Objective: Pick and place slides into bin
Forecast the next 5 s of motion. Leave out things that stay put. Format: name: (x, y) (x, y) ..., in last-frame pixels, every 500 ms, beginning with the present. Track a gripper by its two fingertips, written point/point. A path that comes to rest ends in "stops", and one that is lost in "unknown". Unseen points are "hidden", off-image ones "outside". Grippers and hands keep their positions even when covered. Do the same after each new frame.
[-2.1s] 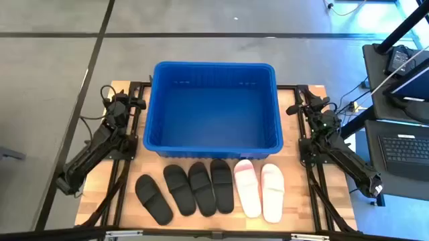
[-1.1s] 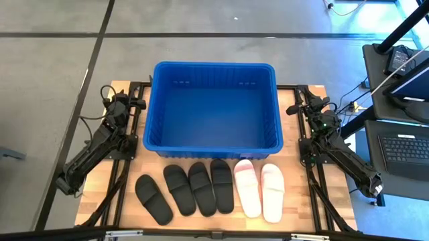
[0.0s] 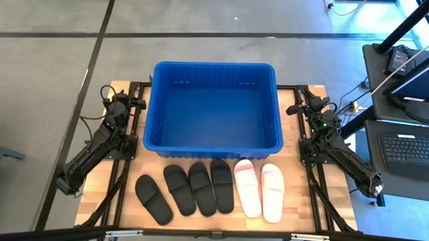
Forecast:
left gripper: (123, 90)/(133, 92) (123, 90)/(133, 92) (122, 90)/(133, 92) (122, 89)/(133, 92) (123, 89)/(133, 92) (126, 87)/(134, 89) (135, 80)/(139, 84) (139, 76)/(144, 86) (164, 82)/(166, 94) (185, 105)/(186, 119) (196, 138)/(191, 155)

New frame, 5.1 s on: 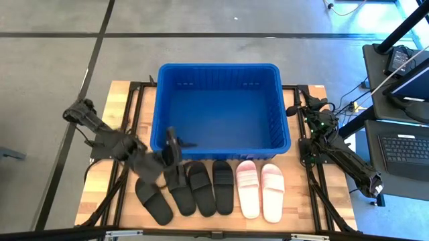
black slide sandal: (153, 199) (153, 199) (153, 199) (153, 199) (153, 199) (153, 199) (155, 201) (166, 205) (181, 191) (194, 147) (200, 107)
left gripper: (197, 145)/(192, 163) (183, 191)/(171, 205) (167, 194)/(154, 205) (162, 195)/(149, 204) (160, 195)/(146, 204) (158, 195)/(147, 203) (159, 197)/(151, 203) (168, 200)/(161, 206) (183, 185)/(177, 192) (196, 142)/(192, 150) (202, 105)/(199, 113)

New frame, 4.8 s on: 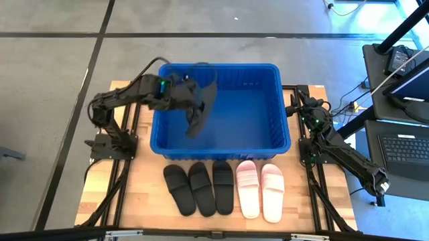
black slide sandal: (202, 108) (197, 106) (185, 102) (180, 102) (178, 103) (178, 105) stops
left gripper: (203, 105)/(200, 114) (200, 105)/(197, 112) (188, 102)/(184, 109) (182, 102)/(178, 108) (181, 102)/(176, 108) (183, 104)/(174, 108) (186, 106)/(173, 108) (188, 111)/(173, 107) (190, 111)/(176, 107) (190, 118)/(178, 120) (190, 162)/(178, 174)

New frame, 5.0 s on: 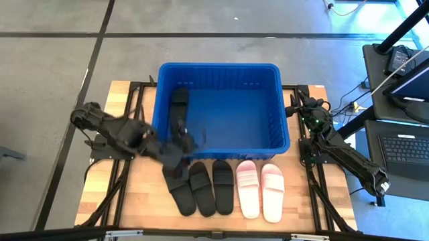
black slide sandal: (180, 189) (180, 189) (180, 189) (179, 189) (177, 189) (177, 189) (181, 201) (193, 198) (203, 153) (205, 104) (203, 93)
left gripper: (190, 162)/(178, 174) (189, 195)/(176, 204) (186, 191)/(172, 199) (185, 188)/(170, 195) (182, 187)/(172, 193) (180, 187)/(173, 192) (184, 197)/(177, 201) (194, 193)/(187, 199) (203, 149)/(198, 157) (205, 103)/(200, 110) (202, 95)/(197, 100)

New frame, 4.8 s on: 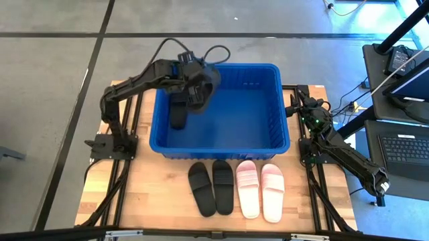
black slide sandal: (204, 90) (202, 96) (200, 101) (197, 102) (196, 105) stops
left gripper: (202, 92)/(197, 98) (202, 99)/(196, 103) (202, 105)/(195, 108) (200, 106)/(193, 109) (200, 107)/(192, 110) (201, 108)/(192, 110) (203, 109)/(191, 110) (204, 109)/(191, 110) (205, 110)/(192, 110) (211, 107)/(197, 111) (213, 113)/(202, 122)

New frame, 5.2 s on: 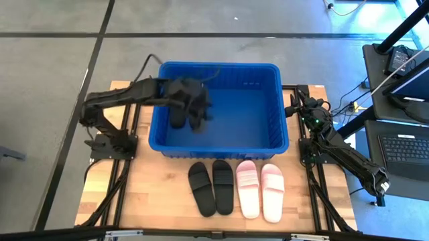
black slide sandal: (202, 189) (202, 189) (202, 189) (202, 189) (200, 185) (198, 194) (197, 207) (214, 129) (228, 92) (232, 101) (233, 103)
left gripper: (212, 118)/(202, 129) (210, 145)/(205, 157) (209, 165)/(199, 174) (207, 186)/(192, 191) (204, 185)/(195, 187) (203, 193)/(194, 195) (203, 200)/(197, 206) (212, 127)/(207, 134) (228, 94)/(223, 100) (233, 102)/(227, 106) (234, 104)/(227, 108)

